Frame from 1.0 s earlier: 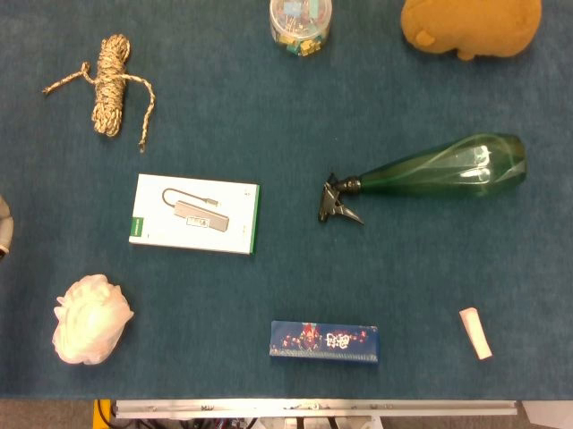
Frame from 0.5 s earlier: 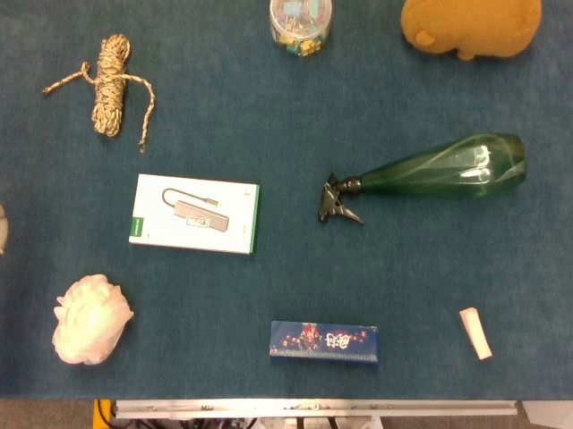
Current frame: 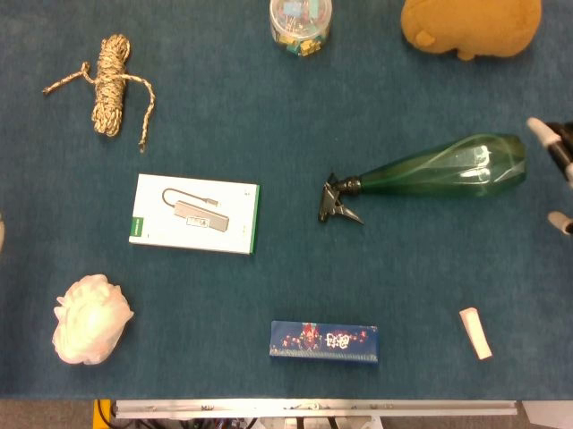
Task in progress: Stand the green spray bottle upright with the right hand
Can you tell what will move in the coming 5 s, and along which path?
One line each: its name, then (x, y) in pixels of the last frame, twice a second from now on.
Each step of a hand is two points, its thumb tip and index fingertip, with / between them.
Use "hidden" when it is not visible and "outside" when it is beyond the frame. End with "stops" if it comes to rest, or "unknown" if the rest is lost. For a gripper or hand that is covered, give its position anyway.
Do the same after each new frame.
green spray bottle: (436, 173) (436, 173) (436, 173) (436, 173) (435, 174) (430, 174) (421, 166) (439, 156) (449, 162) (460, 157) (471, 162)
right robot hand: (551, 216)/(530, 121) (461, 198)/(421, 114) (418, 207)/(371, 132) (422, 206)/(376, 133) (415, 203)/(383, 147) (408, 200)/(386, 149) (399, 189)/(390, 134) (417, 180)/(424, 122) (424, 184)/(442, 129) (440, 172)/(463, 120) (450, 176)/(474, 125)

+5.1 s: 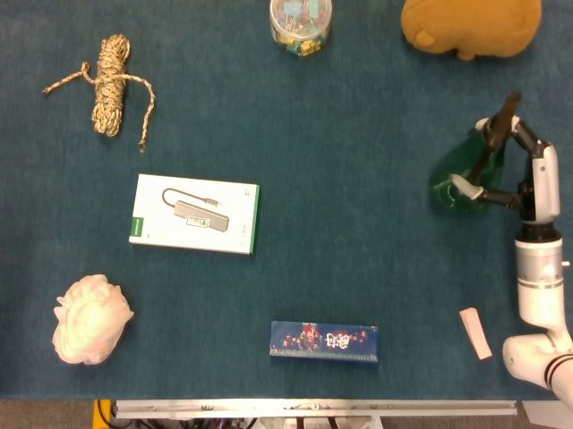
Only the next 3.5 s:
green spray bottle: (473, 164) (483, 167) (492, 172) stops
right robot hand: (452, 177)/(476, 126) (462, 180)/(487, 131) (471, 183)/(496, 135) (470, 189)/(526, 105) (475, 200)/(540, 111) (492, 199)/(565, 111) (523, 192)/(571, 107) outside

